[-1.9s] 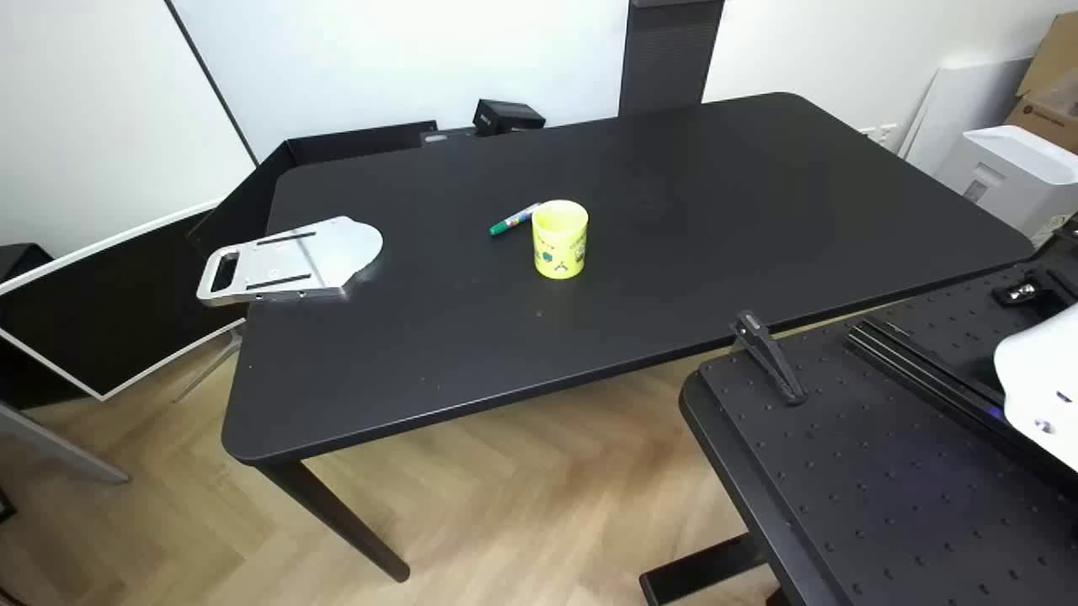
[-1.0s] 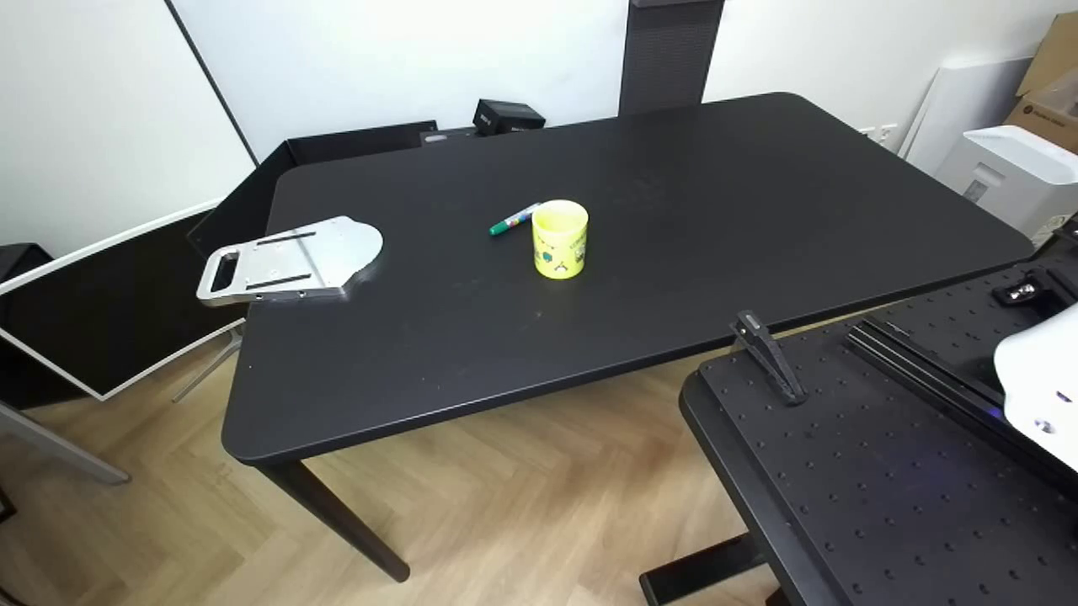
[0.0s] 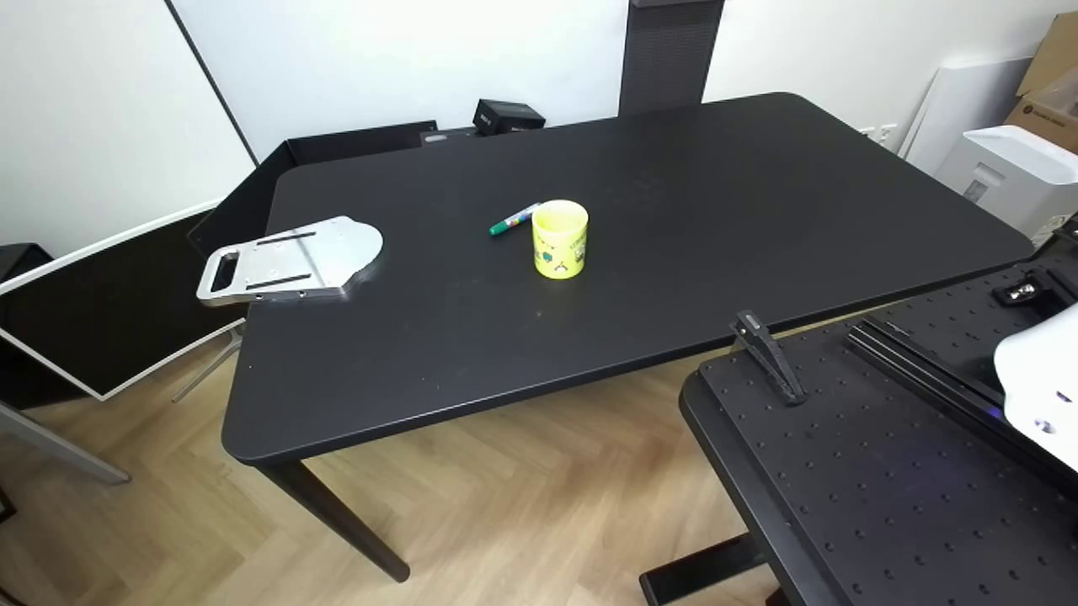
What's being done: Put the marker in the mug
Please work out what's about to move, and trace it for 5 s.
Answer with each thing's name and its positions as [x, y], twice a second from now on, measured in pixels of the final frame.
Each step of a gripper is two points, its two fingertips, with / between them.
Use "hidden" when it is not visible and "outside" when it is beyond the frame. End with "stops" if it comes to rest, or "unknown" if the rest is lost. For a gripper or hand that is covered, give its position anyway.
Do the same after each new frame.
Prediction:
gripper: outside outside outside outside outside outside outside/[570, 6] [500, 53]/[540, 72] [497, 60]/[537, 79] [496, 86]/[535, 106] [493, 128]/[528, 150]

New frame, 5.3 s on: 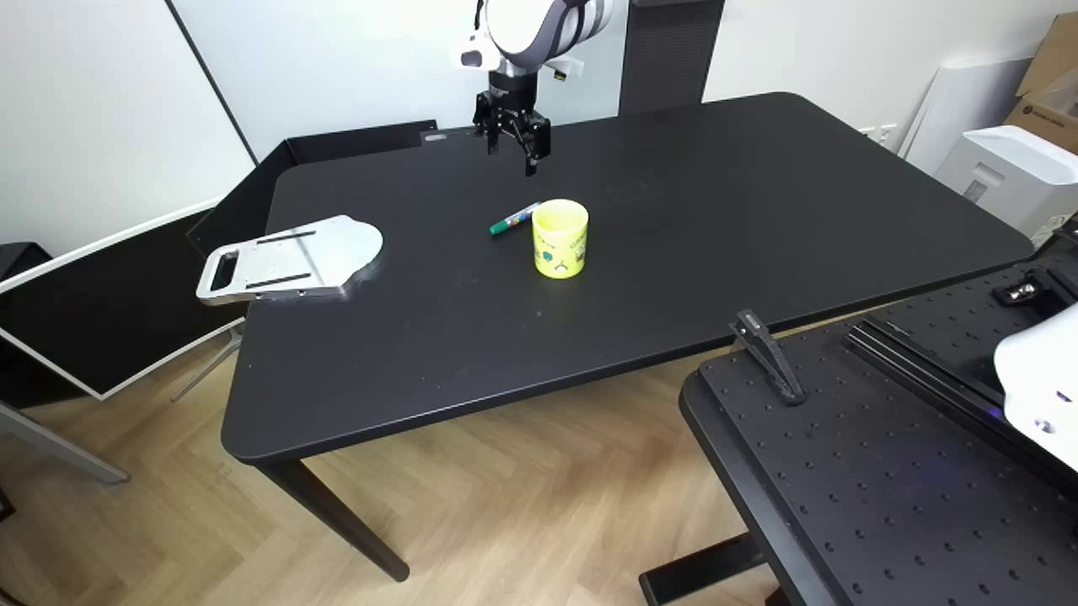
green marker: [515, 219] [515, 219] [515, 219] [515, 219] [515, 219] [515, 219] [518, 210] [524, 188] [524, 167] [507, 158] [498, 152]
gripper: [494, 152]/[528, 172] [493, 157]/[527, 177] [493, 179]/[527, 199] [496, 202]/[530, 219] [502, 207]/[536, 222] [507, 213]/[528, 223] [518, 210]/[525, 214] [529, 186]/[536, 190] [528, 165]/[536, 168] [506, 158]/[514, 162] [498, 154]/[507, 160]

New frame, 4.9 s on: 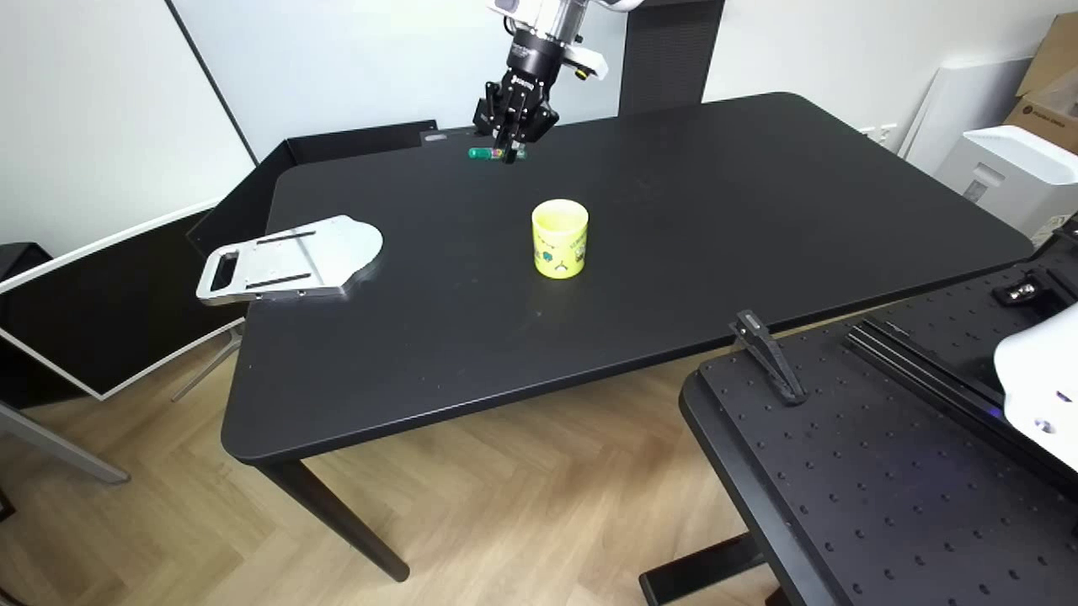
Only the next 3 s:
green marker: [497, 153] [500, 148] [517, 162] [536, 177] [550, 201] [558, 238] [559, 242]
gripper: [499, 156]/[507, 161] [501, 154]/[510, 159] [522, 164]/[531, 170] [538, 179]/[548, 184] [548, 204]/[558, 208] [542, 211]/[567, 222] [525, 187]/[567, 207]

